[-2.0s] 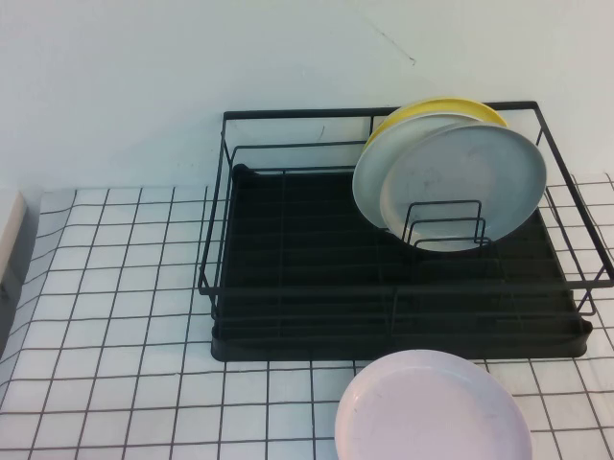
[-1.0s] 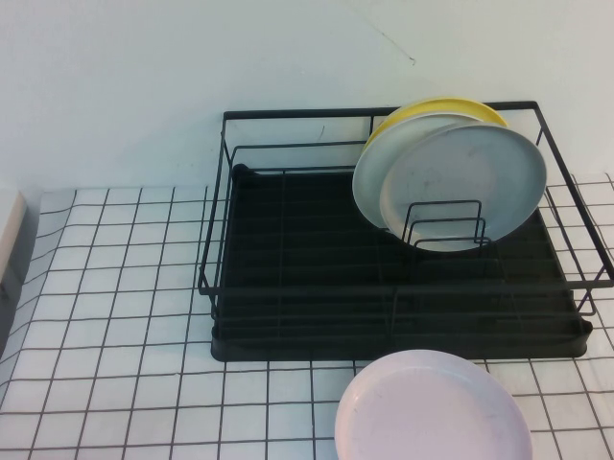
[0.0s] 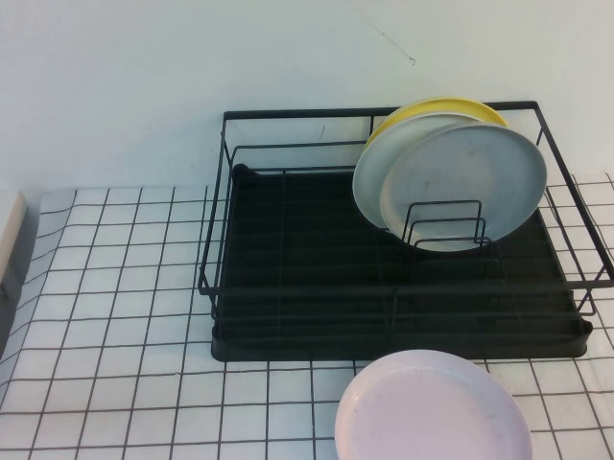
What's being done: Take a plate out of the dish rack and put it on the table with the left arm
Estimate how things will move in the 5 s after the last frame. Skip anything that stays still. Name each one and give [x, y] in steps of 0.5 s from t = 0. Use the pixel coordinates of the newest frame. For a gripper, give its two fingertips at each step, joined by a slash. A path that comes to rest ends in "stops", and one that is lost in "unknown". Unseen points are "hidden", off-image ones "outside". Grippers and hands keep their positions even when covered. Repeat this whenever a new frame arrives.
grey-blue plate: [463, 187] [463, 187] [463, 187] [463, 187] [463, 187] [463, 187] [463, 187] [465, 181] [471, 153] [480, 120] [476, 118]
robot's left gripper: outside outside outside [37, 227]/[37, 227] [265, 117]/[265, 117] [378, 129]/[388, 145] [410, 146]/[424, 173] [405, 145]/[414, 163] [407, 145]/[409, 148] [420, 38]/[421, 39] [371, 12]/[372, 12]

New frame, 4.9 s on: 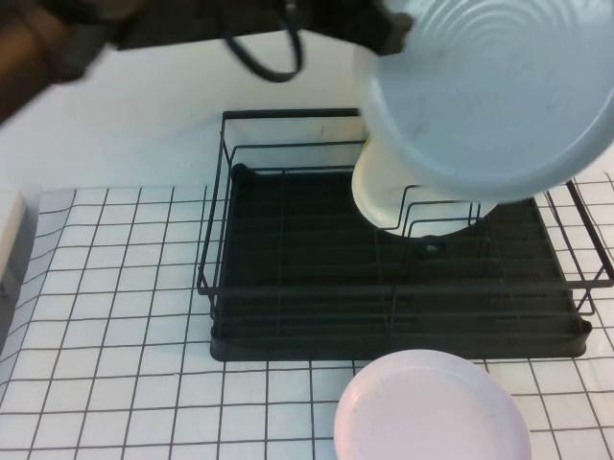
grey-blue plate: [491, 77] [413, 286] [438, 448] [436, 441] [434, 434] stops
robot's left gripper: outside [332, 184]/[332, 184] [343, 368]/[343, 368] [348, 385]/[349, 385] [356, 365]/[357, 365] [341, 363]/[376, 380] [353, 275]/[354, 276] [332, 223]/[332, 224] [228, 234]/[229, 234] outside outside

